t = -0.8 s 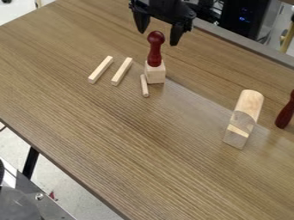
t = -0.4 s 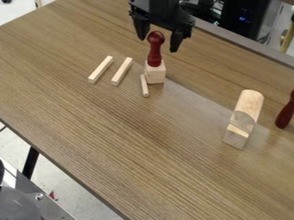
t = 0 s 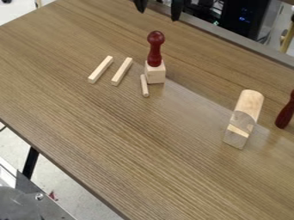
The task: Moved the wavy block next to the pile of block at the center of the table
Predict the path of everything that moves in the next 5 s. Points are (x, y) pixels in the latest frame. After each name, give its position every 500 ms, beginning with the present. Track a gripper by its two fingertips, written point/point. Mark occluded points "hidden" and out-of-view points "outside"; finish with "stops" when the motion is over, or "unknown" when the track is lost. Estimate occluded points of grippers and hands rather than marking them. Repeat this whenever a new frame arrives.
wavy wooden block: (247, 111) (247, 111) (247, 111) (247, 111) (247, 111) (247, 111) (247, 111) (248, 111) (249, 93) (239, 60) (215, 66)
black robot gripper: (142, 12)/(175, 21) (154, 6)/(191, 13) (168, 35)/(209, 45) (191, 55)/(233, 68) (214, 75)/(257, 90) (229, 91)/(271, 107) (232, 103)/(273, 120) (231, 111)/(268, 128) (234, 94)/(264, 106) (223, 63)/(253, 71) (201, 70)/(228, 75)

